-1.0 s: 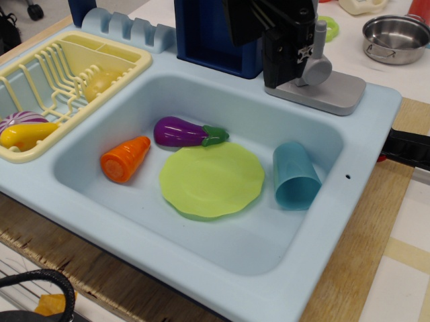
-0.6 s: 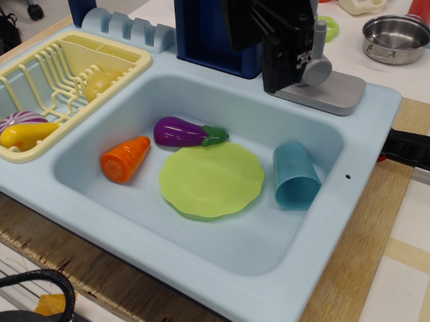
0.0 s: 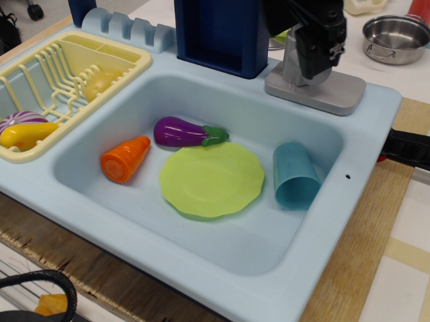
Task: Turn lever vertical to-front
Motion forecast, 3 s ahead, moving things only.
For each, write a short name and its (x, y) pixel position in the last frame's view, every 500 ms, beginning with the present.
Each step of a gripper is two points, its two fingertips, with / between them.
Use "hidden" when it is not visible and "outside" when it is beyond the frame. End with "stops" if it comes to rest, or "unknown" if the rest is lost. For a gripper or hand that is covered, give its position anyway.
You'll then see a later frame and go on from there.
grey faucet lever: (317, 56) (317, 56) (316, 56) (313, 57) (308, 62) (304, 69) (303, 72)
black robot gripper: (310, 78)/(304, 75) (329, 64)/(324, 61) (325, 58)/(319, 55) (312, 58)/(307, 56) (301, 67)/(295, 63) (286, 79)/(281, 76) (272, 97)/(266, 92)

